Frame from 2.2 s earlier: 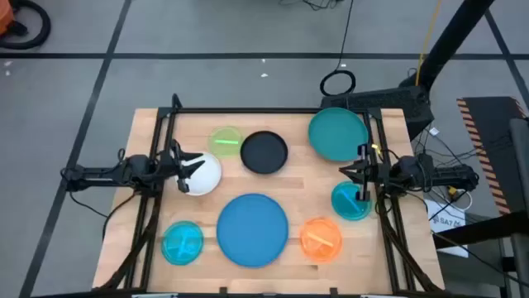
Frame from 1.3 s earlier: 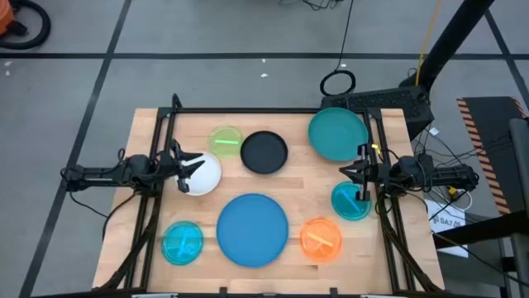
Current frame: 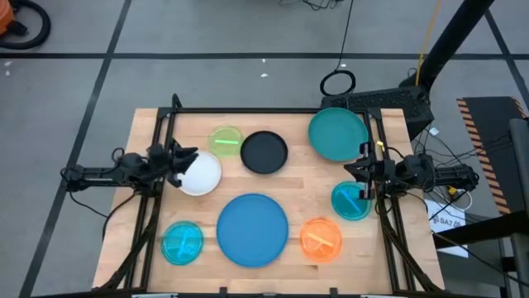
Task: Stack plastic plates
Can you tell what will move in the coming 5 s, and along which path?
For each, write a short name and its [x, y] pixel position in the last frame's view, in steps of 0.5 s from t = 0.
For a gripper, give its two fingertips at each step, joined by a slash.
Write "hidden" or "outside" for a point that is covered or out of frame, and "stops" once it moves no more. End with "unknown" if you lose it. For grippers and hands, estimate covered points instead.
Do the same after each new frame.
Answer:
robot's left gripper: [197, 148]/[197, 153] [173, 125]/[175, 131] [180, 125]/[183, 131] stops
robot's right gripper: [344, 168]/[344, 167] [352, 150]/[352, 149] [334, 144]/[334, 143] [320, 141]/[320, 141] [320, 139]/[321, 139] [324, 149]/[324, 148] [323, 149]/[325, 147] [318, 151]/[325, 144] [313, 148]/[320, 142] [312, 153]/[319, 148] [315, 150]/[316, 149]

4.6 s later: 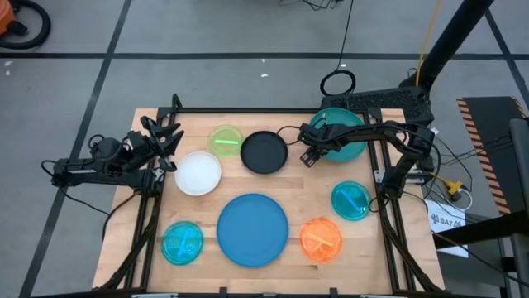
large teal plate: [338, 134] [338, 133] [335, 133] [325, 131] [308, 134] [267, 168] [249, 209] [248, 226] [251, 231] stops
robot's left gripper: [181, 124]/[185, 131] [181, 124]/[185, 131] [181, 124]/[184, 131] [182, 124]/[184, 131] [191, 139]/[192, 145] [207, 158]/[206, 165] [206, 179]/[203, 187] [200, 191]/[196, 200] stops
robot's right gripper: [313, 153]/[318, 148] [317, 150]/[318, 149] [317, 149]/[318, 148] [312, 152]/[312, 151] [299, 156]/[299, 156] [269, 203]/[269, 203] [262, 238]/[262, 238] [265, 262]/[265, 262] [271, 256]/[270, 256] stops

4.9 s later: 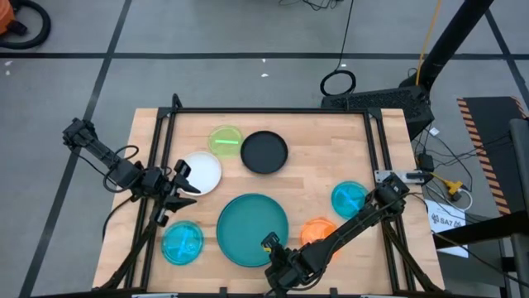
robot's left gripper: [199, 193]/[195, 202] [199, 193]/[195, 202] [199, 193]/[195, 202] [199, 193]/[195, 202] [199, 193]/[195, 202] [201, 195]/[197, 204] [216, 168]/[218, 174] [227, 151]/[230, 155] [209, 145]/[214, 148] [198, 158]/[202, 162] [196, 156]/[198, 162]
robot's right gripper: [271, 255]/[270, 254] [271, 256]/[270, 255] [272, 256]/[270, 254] [273, 258]/[268, 252] [280, 254]/[275, 247] [310, 201]/[310, 196] [313, 173]/[314, 172] [311, 158]/[311, 158] [313, 140]/[313, 139] [315, 132]/[315, 132] [317, 128]/[317, 128]

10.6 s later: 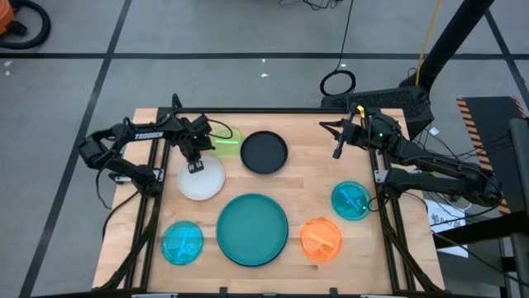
small white plate: [201, 177] [203, 174] [217, 172] [239, 188] [252, 216] [250, 226] stops
robot's left gripper: [197, 159]/[198, 159] [196, 156]/[196, 156] [206, 144]/[207, 144] [231, 169]/[231, 169] [238, 197]/[238, 197] [236, 207]/[236, 208] [235, 207]/[236, 209] [238, 194]/[239, 197] [234, 179]/[234, 182] [228, 162]/[228, 164] [210, 153]/[211, 156]
robot's right gripper: [320, 122]/[320, 122] [320, 122]/[320, 122] [320, 122]/[320, 122] [320, 123]/[320, 122] [320, 122]/[320, 122] [320, 122]/[320, 122] [320, 122]/[320, 122] [320, 119]/[320, 119] [297, 141]/[297, 140] [279, 156]/[279, 155] [258, 159]/[258, 159]

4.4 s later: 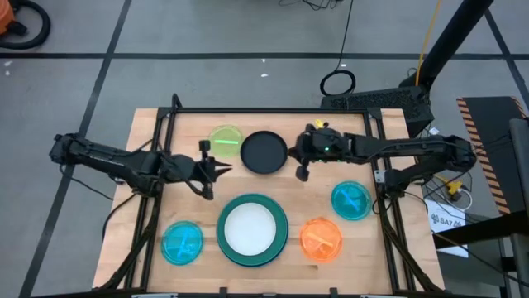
small black plate: [264, 152] [264, 152] [264, 152] [264, 152] [264, 152] [264, 152] [263, 151] [263, 149] [267, 152] [258, 170] [250, 187]
robot's left gripper: [232, 164]/[232, 167] [214, 155]/[214, 157] [205, 152]/[206, 155] stops
robot's right gripper: [283, 152]/[283, 152] [262, 159]/[262, 159] [255, 168]/[255, 168] [255, 171]/[256, 170] [254, 174]/[257, 164] [256, 174]/[259, 166] [256, 173]/[258, 168] [257, 171]/[258, 170] [260, 171]/[260, 171] [257, 180]/[257, 180] [256, 207]/[256, 207]

